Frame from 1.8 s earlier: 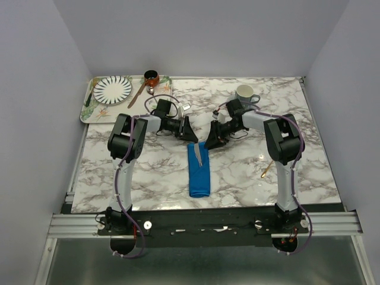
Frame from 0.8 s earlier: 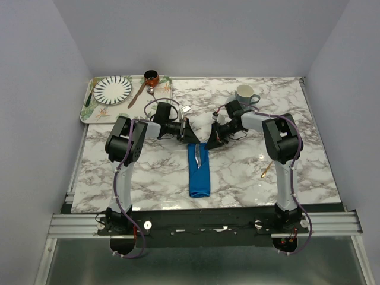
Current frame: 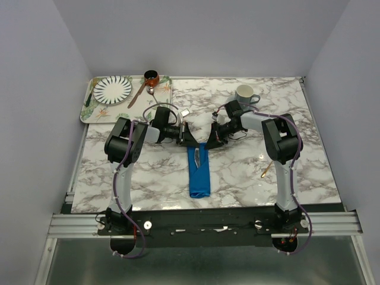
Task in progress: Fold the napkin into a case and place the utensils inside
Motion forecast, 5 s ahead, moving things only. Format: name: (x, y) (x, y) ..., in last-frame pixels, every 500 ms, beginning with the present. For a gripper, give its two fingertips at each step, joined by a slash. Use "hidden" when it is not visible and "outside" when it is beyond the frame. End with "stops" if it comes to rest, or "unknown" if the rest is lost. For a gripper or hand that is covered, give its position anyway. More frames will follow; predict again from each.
robot's left gripper: (200, 145)/(200, 145) (197, 140)/(201, 139) (186, 127)/(191, 129) (172, 125)/(178, 127) (187, 127)/(190, 129) (191, 127)/(191, 130) (194, 134)/(194, 137) (194, 136)/(194, 139) (195, 137)/(195, 140) (196, 139)/(196, 142) (197, 140)/(196, 144)
robot's right gripper: (205, 149)/(206, 149) (204, 147)/(207, 148) (206, 138)/(213, 139) (249, 153)/(257, 155) stops

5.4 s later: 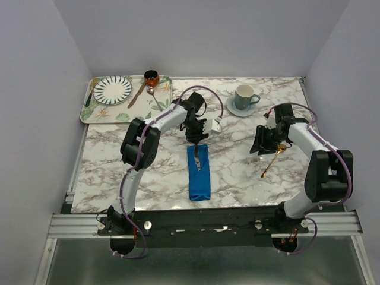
gold spoon: (274, 160) (274, 160) (263, 146) (247, 126) (233, 120) (228, 121) (214, 123) (198, 132) (190, 148) (194, 149) (196, 152)
robot's left gripper: (197, 138)/(197, 144) (183, 105)/(188, 113) (178, 114)/(184, 119) (202, 105)/(206, 107) (227, 107)/(227, 107) (229, 107)/(230, 108) (226, 109)/(226, 109) (198, 125)/(198, 125) (191, 139)/(191, 139) (195, 138)/(195, 138) (197, 144)/(197, 144)
robot's right gripper: (251, 152)/(259, 154) (274, 156)/(280, 159) (274, 156)/(274, 156) (249, 120)/(249, 120) (231, 115)/(231, 115) (226, 118)/(226, 118) (225, 120)/(224, 119) (225, 132)/(232, 130) (227, 138)/(235, 136) (229, 140)/(237, 139) (230, 142)/(238, 140)

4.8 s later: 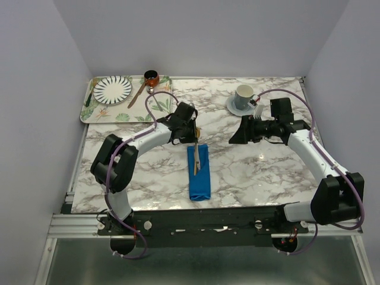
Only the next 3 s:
gold spoon: (196, 151) (195, 155) (194, 157) stops
robot's left gripper: (197, 141)/(197, 141) (196, 150)/(196, 150) (195, 154)/(195, 154) (194, 155)/(194, 155) (194, 158)/(194, 158) (190, 159)/(194, 159) (181, 139)/(199, 139)
robot's right gripper: (230, 141)/(238, 140) (231, 142)/(239, 141) (231, 144)/(239, 142) (231, 144)/(239, 143) (231, 145)/(239, 144) (231, 145)/(239, 144) (232, 135)/(242, 133)

